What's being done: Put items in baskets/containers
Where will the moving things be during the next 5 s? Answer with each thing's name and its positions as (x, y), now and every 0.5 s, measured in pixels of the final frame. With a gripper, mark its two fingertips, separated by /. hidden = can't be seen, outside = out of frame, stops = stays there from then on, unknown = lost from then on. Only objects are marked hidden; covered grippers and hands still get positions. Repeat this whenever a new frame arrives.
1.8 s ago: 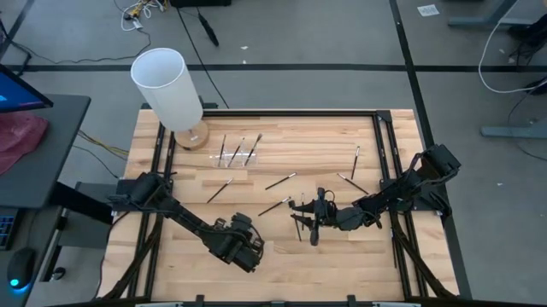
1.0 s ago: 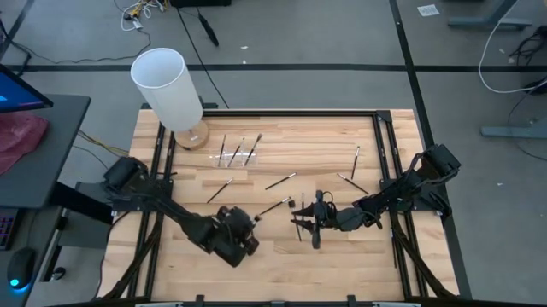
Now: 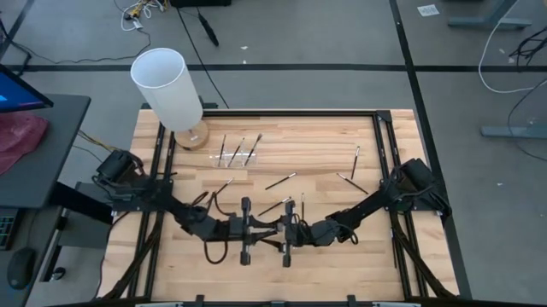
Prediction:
large makeup brush with pink bristles: (270, 231) (273, 233) (274, 233) (275, 233) (269, 227) (255, 211) (257, 161) (243, 144) (245, 145) (248, 146) (250, 147)
robot's left gripper: (277, 228)/(277, 231) (274, 228)/(275, 233) (274, 226)/(275, 239) (280, 227)/(280, 239) (280, 232)/(280, 236) (262, 202)/(263, 205) (262, 154)/(264, 157) (251, 136)/(253, 138) (253, 142)/(255, 144) stops
robot's right gripper: (258, 239)/(259, 227) (262, 236)/(262, 234) (269, 232)/(270, 230) (268, 234)/(268, 231) (269, 235)/(269, 232) (274, 233)/(276, 222) (271, 232)/(273, 220) stops

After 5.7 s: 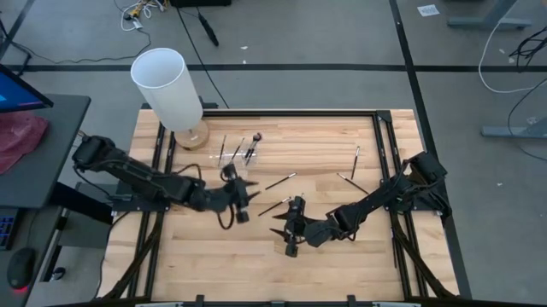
robot's left gripper: (258, 185)/(260, 193) (236, 206)/(239, 213) (221, 183)/(229, 190) (219, 184)/(225, 191) (221, 193)/(222, 194) (233, 204)/(233, 204) (236, 201)/(236, 201) (227, 186)/(232, 192) (221, 183)/(226, 190) (221, 188)/(224, 192) (222, 189)/(226, 194)
robot's right gripper: (270, 230)/(273, 218) (284, 243)/(286, 232) (276, 232)/(279, 221) stops

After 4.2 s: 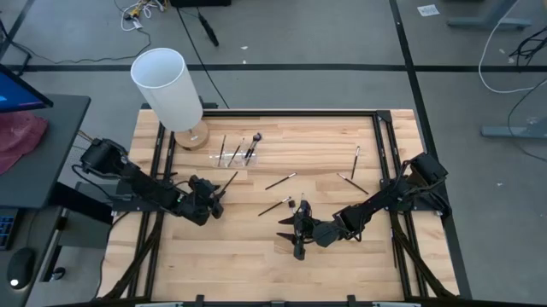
thin black makeup brush: (227, 185) (228, 186) (228, 186) (228, 186) (229, 188) (242, 207) (260, 223) (268, 224) (270, 226) (270, 226) (277, 217)
robot's left gripper: (221, 187)/(225, 192) (222, 191)/(223, 193) (222, 188)/(228, 195) (221, 186)/(225, 190) (225, 191)/(225, 192) (238, 214)/(238, 215) (254, 224)/(254, 225) (262, 224)/(262, 225) (262, 226)/(263, 227) (262, 224)/(263, 227) (235, 207)/(237, 223)
robot's right gripper: (277, 233)/(279, 222) (277, 233)/(279, 222) (277, 233)/(279, 222) (276, 233)/(278, 222) (276, 235)/(278, 224) (273, 237)/(273, 225) (272, 229)/(273, 218) (272, 231)/(272, 220) (269, 229)/(270, 223) (269, 228)/(269, 227) (282, 220)/(282, 220)

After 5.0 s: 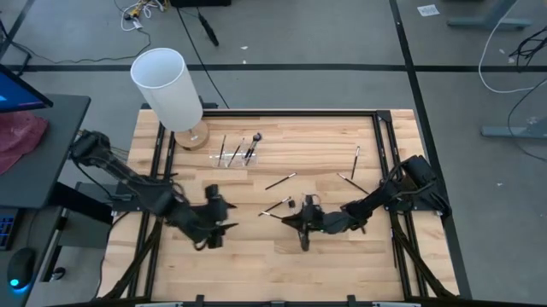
thin black makeup brush: (277, 217) (272, 229) (268, 240) (267, 243) (264, 243) hidden hidden hidden (235, 151) stops
robot's left gripper: (235, 207)/(237, 223) (246, 217)/(246, 235) (262, 228)/(261, 248) (264, 245)/(262, 256) (264, 245)/(264, 247) (265, 215)/(266, 217) (243, 154)/(244, 155) (248, 142)/(249, 142) (242, 146)/(243, 148) (238, 144)/(244, 150) (237, 143)/(242, 151)
robot's right gripper: (282, 220)/(282, 220) (276, 232)/(275, 231) (269, 243)/(269, 242) (269, 244)/(269, 243) (267, 247)/(267, 243) (274, 246)/(274, 238) (270, 247)/(269, 239) stops

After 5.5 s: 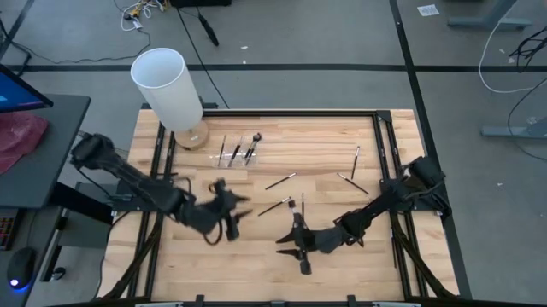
robot's left gripper: (251, 200)/(254, 210) (271, 210)/(274, 219) (275, 202)/(278, 210) (276, 199)/(280, 207) (278, 196)/(280, 203) (277, 200)/(278, 201) (278, 202)/(279, 202) (278, 200)/(279, 204) (270, 202)/(271, 209) (273, 202)/(273, 208) (273, 205)/(273, 206)
robot's right gripper: (277, 252)/(277, 243) (302, 247)/(303, 237) (300, 244)/(302, 235) stops

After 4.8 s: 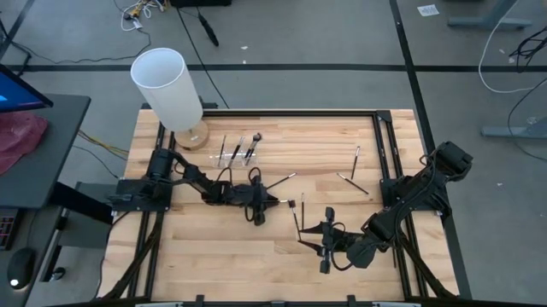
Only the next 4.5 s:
thin black makeup brush: (273, 202) (268, 202) (265, 205) (268, 219) (268, 235) (268, 235) (273, 230) (275, 228) (275, 228) (264, 228)
robot's left gripper: (273, 203)/(274, 207) (274, 204)/(274, 205) (269, 202)/(269, 202) (274, 221)/(274, 221) (273, 233)/(273, 234) (273, 233)/(273, 234) (273, 228)/(272, 237) (281, 222)/(281, 234) (282, 228)/(282, 229) (273, 228)/(273, 229)
robot's right gripper: (298, 241)/(299, 232) (298, 241)/(299, 232) (295, 243)/(297, 234) (275, 234)/(278, 226) (277, 239)/(279, 229) (275, 238)/(276, 235) (281, 232)/(281, 231) (277, 225)/(277, 225) (278, 226)/(278, 225) (290, 225)/(293, 214)

